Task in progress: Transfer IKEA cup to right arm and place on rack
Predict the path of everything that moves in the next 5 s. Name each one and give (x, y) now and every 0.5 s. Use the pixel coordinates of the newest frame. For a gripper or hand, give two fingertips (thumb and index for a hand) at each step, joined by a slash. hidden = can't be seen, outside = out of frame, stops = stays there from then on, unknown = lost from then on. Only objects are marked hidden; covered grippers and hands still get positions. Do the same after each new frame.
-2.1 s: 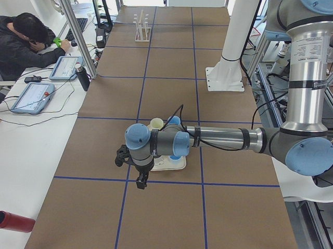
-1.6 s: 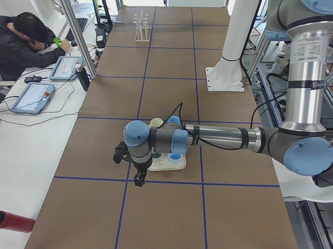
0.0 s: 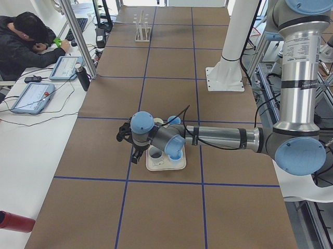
grey cup: (156, 156) (156, 156) (156, 156) (156, 156) (156, 156) (147, 152) (129, 143) (119, 127) (119, 103) (119, 78) (121, 64)
hand on the left: (44, 45)/(47, 47) (43, 46)/(42, 48) (43, 47)/(40, 50) (46, 50)/(45, 53) (48, 53)/(49, 56) (49, 55)/(51, 57) (48, 54)/(51, 57) (47, 53)/(50, 55) (46, 52)/(49, 53) stops
hand on the right: (65, 42)/(69, 42) (69, 43)/(73, 43) (69, 44)/(74, 44) (62, 45)/(65, 47) (54, 47)/(56, 50) (51, 48)/(51, 52) (51, 47)/(51, 51) (51, 48)/(50, 52) stops
robot's left gripper: (137, 160)/(145, 144) (147, 161)/(153, 146) (148, 162)/(153, 150) (151, 161)/(155, 151) (152, 162)/(154, 158) (151, 157)/(151, 157) (133, 154)/(133, 154) (114, 132)/(115, 131) (115, 103)/(115, 103) (122, 83)/(122, 82) (127, 63)/(127, 63)
robot's right gripper: (158, 5)/(158, 1) (158, 5)/(157, 1) (158, 5)/(157, 2) (158, 6)/(157, 2) (158, 6)/(157, 3) (156, 6)/(155, 3) (151, 11)/(150, 8) (143, 17)/(144, 13) (139, 23)/(141, 21) (139, 30)/(143, 32) (141, 34)/(144, 41)

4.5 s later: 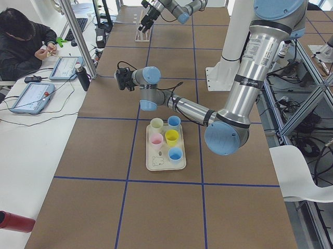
grey cup: (119, 77) (122, 64) (125, 50) (128, 43) (132, 42) (136, 42) (139, 42) (141, 42) (143, 41) stops
robot's left gripper: (123, 81)/(123, 81) (127, 62)/(127, 61) (130, 51)/(130, 50) (135, 48)/(134, 47) (137, 48)/(137, 48) (141, 46)/(141, 46) (144, 46)/(144, 46) (145, 46)/(145, 45) (147, 46)/(147, 45) stops
robot's right gripper: (139, 31)/(143, 33) (141, 34)/(144, 41) (139, 27)/(142, 38) (138, 29)/(142, 40) (138, 31)/(142, 42) stops

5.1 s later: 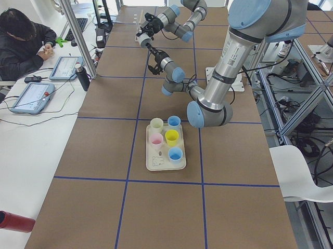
grey cup: (144, 40) (141, 38) (136, 28) (133, 19) (138, 14) (144, 10) (148, 8) (148, 10) (147, 11) stops
hand on the left: (48, 51)/(53, 52) (48, 52)/(52, 54) (49, 48)/(50, 49) (51, 44)/(48, 45) (49, 47)/(49, 48) (48, 49)/(50, 51) stops
hand on the right: (46, 48)/(49, 51) (46, 49)/(49, 52) (53, 47)/(57, 49) (59, 45)/(64, 47) (55, 46)/(59, 49) (51, 47)/(54, 51) (49, 48)/(51, 52) stops
robot's left gripper: (149, 46)/(147, 44) (152, 49)/(146, 43) (150, 49)/(145, 40) (147, 51)/(143, 39) (148, 54)/(147, 40) (149, 58)/(148, 43) (149, 61)/(148, 46) (149, 64)/(148, 49) stops
robot's right gripper: (137, 36)/(140, 44) (135, 34)/(138, 42) (127, 24)/(130, 31) (126, 14)/(128, 17) (133, 7)/(134, 5) (141, 5)/(142, 2) (144, 7)/(144, 3) (143, 8)/(143, 4) (143, 8)/(143, 4) stops

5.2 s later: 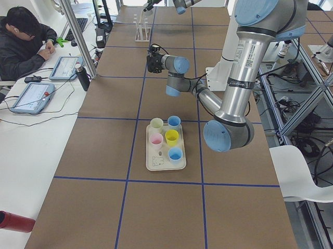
robot's left gripper: (150, 66)/(149, 51) (150, 66)/(149, 51) (150, 66)/(149, 52) (150, 66)/(149, 52) (150, 66)/(149, 52) (150, 66)/(149, 52) (151, 66)/(150, 51) (155, 77)/(157, 62) (152, 103)/(156, 88) (148, 122)/(155, 109) (144, 138)/(152, 125)
robot's right gripper: (144, 11)/(144, 7) (144, 11)/(144, 7) (144, 11)/(144, 7) (144, 12)/(144, 8) (144, 12)/(144, 9) (144, 13)/(145, 8) (145, 13)/(145, 8) (148, 12)/(147, 7) (150, 12)/(149, 9) (146, 16)/(147, 17) (146, 23)/(147, 25)

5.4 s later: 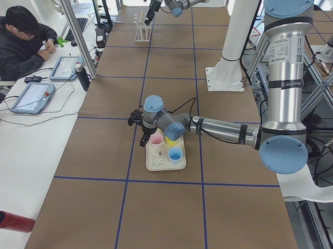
pink cup: (157, 141) (157, 141) (157, 141) (156, 141) (154, 140) (149, 130) (138, 112) (127, 93) (128, 72) (132, 57) (134, 51)
robot's left gripper: (144, 145)/(151, 134) (147, 147)/(153, 137) (150, 147)/(155, 138) (152, 148)/(155, 142) (152, 143)/(153, 142) (142, 145)/(142, 144) (124, 127)/(124, 127) (124, 99)/(124, 99) (132, 76)/(132, 76) (137, 59)/(137, 59) (136, 54)/(135, 54)
robot's right gripper: (146, 24)/(147, 26) (146, 25)/(147, 27) (146, 25)/(147, 27) (145, 25)/(147, 27) (145, 26)/(146, 27) (144, 26)/(146, 28) (144, 26)/(145, 28) (143, 26)/(145, 28) (142, 24)/(144, 28) (139, 25)/(142, 30) (140, 25)/(144, 34)

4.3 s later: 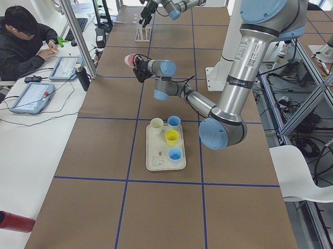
pink cup: (131, 60) (133, 54) (135, 48) (137, 41) (140, 39) (143, 38) (145, 37) (146, 37) stops
robot's left gripper: (135, 66)/(135, 65) (136, 56)/(136, 56) (136, 50)/(136, 50) (141, 46)/(141, 45) (145, 44)/(145, 44) (147, 42)/(147, 41) (149, 41)/(149, 41) (150, 41)/(150, 41) (151, 41)/(151, 41) (153, 41)/(153, 40) (154, 42)/(152, 40)
robot's right gripper: (140, 24)/(143, 28) (139, 26)/(143, 33) (141, 25)/(145, 35) (140, 28)/(144, 39) (140, 29)/(144, 39) (141, 30)/(144, 40) (141, 30)/(144, 40) (141, 30)/(145, 40) (141, 30)/(145, 40) (141, 31)/(144, 41) (141, 34)/(143, 41)

